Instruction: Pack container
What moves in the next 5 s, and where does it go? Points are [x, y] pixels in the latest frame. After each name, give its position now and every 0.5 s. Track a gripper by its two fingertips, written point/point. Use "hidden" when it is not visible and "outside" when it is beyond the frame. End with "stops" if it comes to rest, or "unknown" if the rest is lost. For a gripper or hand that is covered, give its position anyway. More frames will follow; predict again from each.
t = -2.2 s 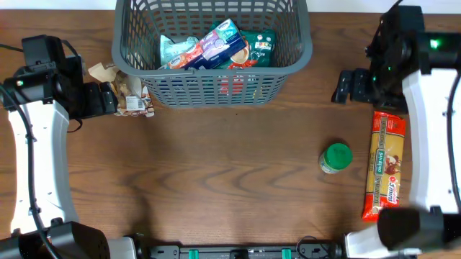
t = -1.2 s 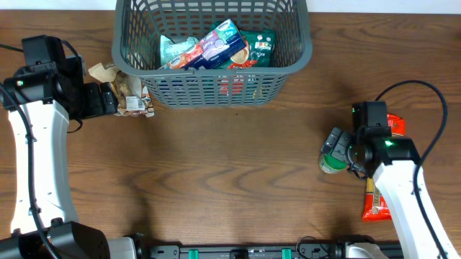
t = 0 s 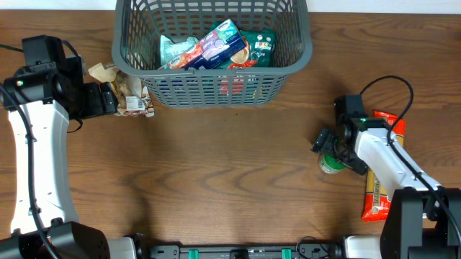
green-lidded jar: [335, 158] [335, 158] [336, 152] [340, 124] hidden hidden [239, 53] [246, 76] stops
right gripper: [314, 148]/[354, 169] [314, 152]/[351, 172] [320, 145]/[347, 161] [320, 105]/[346, 119] [286, 42]/[311, 58] [241, 15]/[267, 19] [223, 45]/[251, 43] [229, 41]/[265, 46] [294, 38]/[338, 50] [401, 50]/[449, 73] [393, 131]/[438, 153]

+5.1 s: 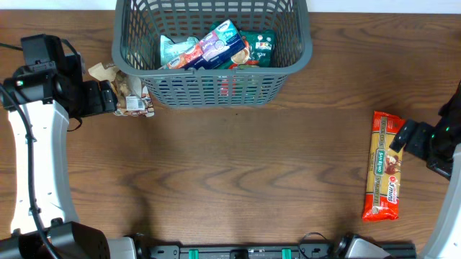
red and yellow spaghetti packet: [384, 166] [384, 166] [384, 166] [384, 166] [384, 166] [377, 150] [371, 65] [331, 47] [284, 51] [236, 55] [222, 71]
right gripper: [392, 147]/[436, 168] [380, 153]/[418, 172] [374, 153]/[408, 173] [370, 154]/[403, 173] [372, 157]/[395, 170] [371, 144]/[390, 155] [360, 56]/[386, 63] [324, 38]/[344, 48] [282, 42]/[293, 57] [240, 47]/[242, 66] [232, 51]/[233, 71]

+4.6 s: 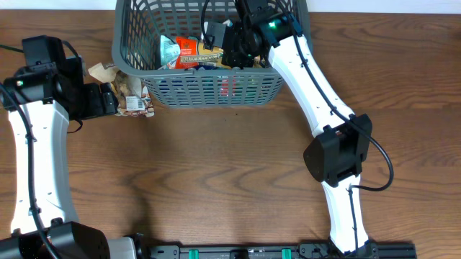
red and yellow spaghetti packet: [226, 55] [221, 75] [220, 78] stops
left gripper: [115, 100]/[66, 100] [115, 100]/[66, 100] [115, 100]/[66, 100] [103, 71]/[51, 75] [88, 35]/[33, 43] [92, 26]/[40, 35] [111, 49]/[68, 58] [126, 62]/[86, 72] [131, 70]/[94, 82] [130, 76]/[101, 85] [128, 81]/[108, 88]
right gripper: [232, 47]/[232, 68] [233, 52]/[233, 72] [271, 15]/[298, 25] [321, 20]/[360, 31] [371, 38]/[417, 53] [400, 50]/[451, 67] [399, 51]/[449, 68] stops

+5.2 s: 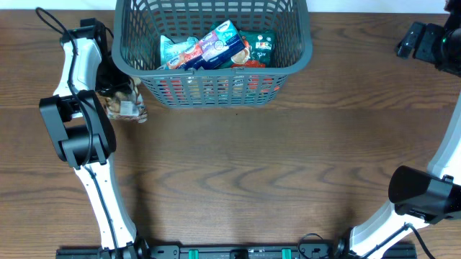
cream and brown food pouch: [121, 95] [112, 93] [84, 55] [110, 25] [173, 22] [198, 32] [195, 41] [190, 45] stops
left gripper: [127, 83]/[110, 89] [115, 83]/[105, 86] [83, 45]/[72, 49] [115, 16]/[104, 17] [175, 17]/[166, 12] [197, 38]/[192, 14] [180, 49]/[166, 11] [137, 45]/[90, 25] [121, 69]/[55, 66] [138, 107]/[75, 101] [145, 121]/[82, 118]
right gripper: [396, 53]/[447, 69] [395, 53]/[447, 69] [394, 54]/[446, 70] [393, 55]/[445, 70] [393, 55]/[444, 70] [393, 55]/[444, 70] [397, 38]/[450, 51] [406, 19]/[460, 30] [403, 48]/[457, 63] [384, 98]/[438, 112] [352, 148]/[407, 157]

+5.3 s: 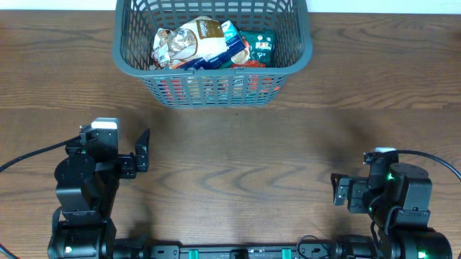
left gripper: [149, 129]/[86, 129] [149, 129]/[86, 129] [149, 129]/[86, 129] [149, 129]/[86, 129] [149, 129]/[86, 129] [149, 129]/[86, 129] [153, 132]/[92, 130] [163, 140]/[107, 133] [172, 146]/[121, 138] [176, 150]/[126, 140] [176, 150]/[126, 140]
right gripper: [333, 178]/[388, 185] [331, 176]/[387, 180] [320, 163]/[374, 158] [307, 148]/[358, 138] stops

